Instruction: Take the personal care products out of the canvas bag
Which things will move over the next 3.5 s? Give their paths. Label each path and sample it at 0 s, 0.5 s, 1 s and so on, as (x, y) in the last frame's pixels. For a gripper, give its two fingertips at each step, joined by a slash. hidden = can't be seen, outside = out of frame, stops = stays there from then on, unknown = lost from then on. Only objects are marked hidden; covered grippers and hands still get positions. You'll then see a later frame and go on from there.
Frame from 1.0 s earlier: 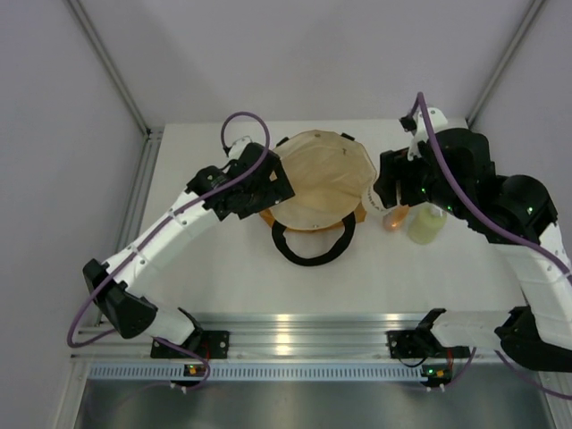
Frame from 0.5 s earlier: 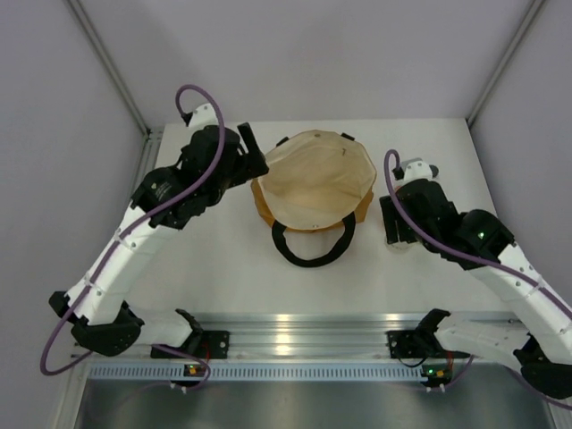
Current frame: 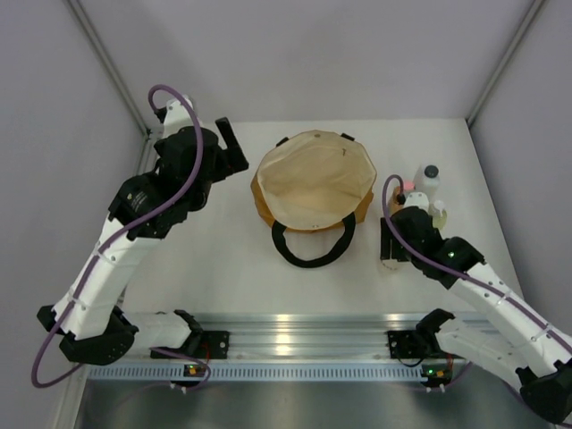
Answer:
robot's left gripper: (199, 160)/(237, 147) (179, 166)/(215, 150) (164, 183)/(199, 166) (160, 214)/(194, 198) (147, 223)/(182, 206) (135, 220)/(172, 202) (124, 225)/(162, 207) (127, 223)/(165, 205)
robot's right gripper: (386, 244)/(410, 244) (381, 250)/(405, 249) (374, 230)/(409, 230) (399, 189)/(440, 192) (448, 212)/(495, 216) (456, 231)/(504, 235) (449, 233)/(495, 237) (449, 233)/(495, 236)

